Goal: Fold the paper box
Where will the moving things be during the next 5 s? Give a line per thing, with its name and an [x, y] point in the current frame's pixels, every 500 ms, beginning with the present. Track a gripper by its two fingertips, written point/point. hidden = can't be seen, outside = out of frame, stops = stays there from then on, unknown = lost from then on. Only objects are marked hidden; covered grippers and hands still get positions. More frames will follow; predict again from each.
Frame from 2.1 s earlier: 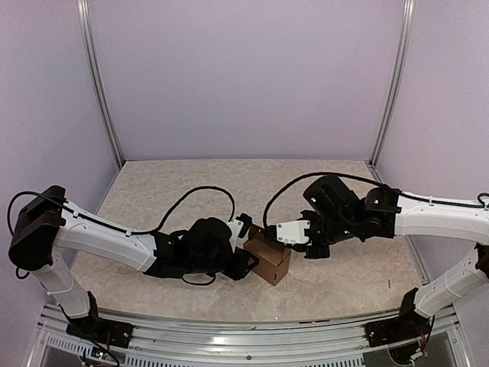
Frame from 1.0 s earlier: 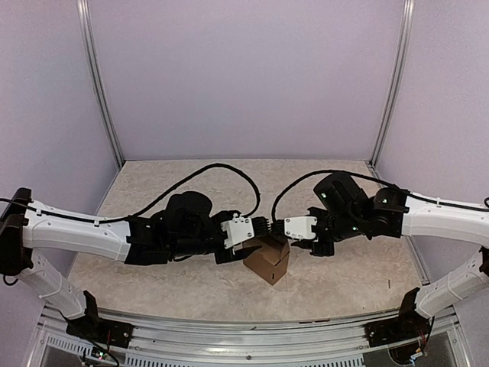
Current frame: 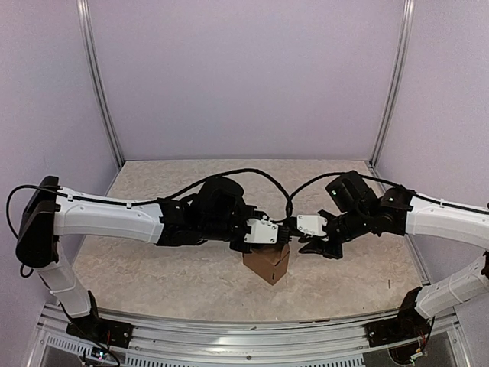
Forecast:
robot's left gripper: [274, 224]/[272, 238] [273, 222]/[272, 238] [277, 227]/[275, 240] [278, 233]/[277, 241] [277, 234]/[277, 238] [277, 236]/[277, 238] [276, 239]/[276, 240] [276, 238]/[276, 241] [281, 239]/[280, 244] [282, 243]/[282, 244] [280, 249]/[280, 250]
robot's right gripper: [300, 251]/[300, 242] [304, 249]/[303, 237] [304, 246]/[304, 234] [305, 247]/[304, 234] [292, 253]/[291, 241] [289, 252]/[289, 241] [288, 255]/[288, 244] [288, 257]/[288, 245] [288, 258]/[288, 247] [288, 259]/[287, 248] [287, 264]/[286, 252]

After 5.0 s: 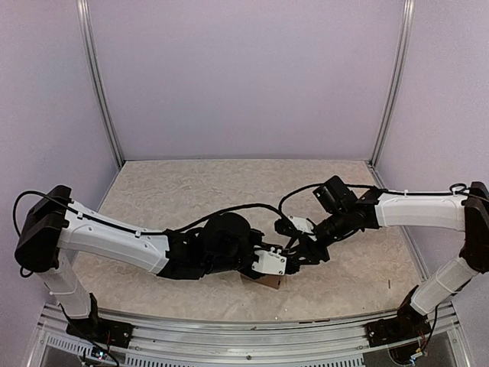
brown paper box: [264, 265] [264, 267] [267, 268] [268, 269] [269, 271] [269, 271] [270, 271] stops
robot's left gripper: [280, 249]/[280, 250] [279, 250]/[279, 251] [281, 249]/[279, 260] [288, 243]/[286, 257] [287, 252]/[286, 258] [288, 249]/[287, 256] [291, 250]/[289, 257] [294, 254]/[294, 255] [292, 257]/[292, 258] [293, 251]/[293, 252] [293, 250]/[293, 251]
robot's right gripper: [287, 265]/[286, 252] [289, 268]/[286, 254] [299, 266]/[295, 249] [305, 258]/[301, 243] [306, 257]/[302, 242] [306, 261]/[301, 246] [306, 261]/[301, 247] [305, 264]/[300, 250] [300, 271]/[295, 257] [298, 271]/[294, 258] [293, 268]/[291, 256]

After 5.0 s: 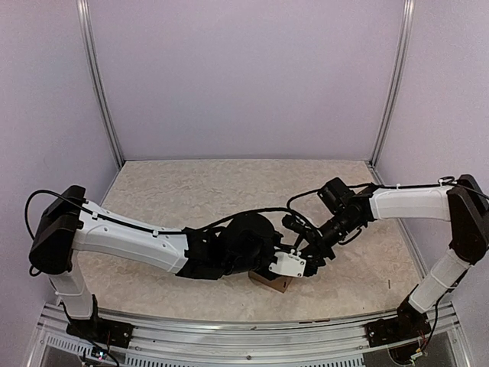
robot's left gripper: [293, 250]/[293, 251] [293, 251]/[292, 251] [290, 254]/[290, 255] [289, 259]/[288, 262] [284, 253]/[279, 268] [264, 241]/[259, 265] [230, 246]/[230, 246] [227, 200]/[228, 200] [259, 232]/[259, 232] [258, 246]/[258, 246] [253, 244]/[254, 245]
robot's right gripper: [293, 268]/[291, 256] [293, 267]/[291, 256] [308, 262]/[303, 243] [308, 260]/[303, 240] [308, 260]/[303, 239] [309, 259]/[305, 237] [279, 218]/[277, 211] [269, 246]/[267, 243] [279, 260]/[277, 257] [281, 268]/[278, 264] [280, 268]/[278, 265]

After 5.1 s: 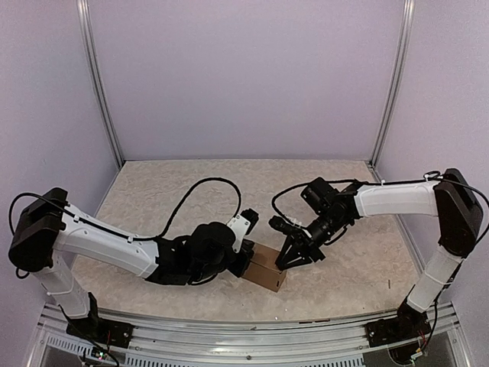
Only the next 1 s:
robot's right gripper: [280, 267]/[278, 264] [284, 255]/[281, 250] [285, 264]/[283, 260]

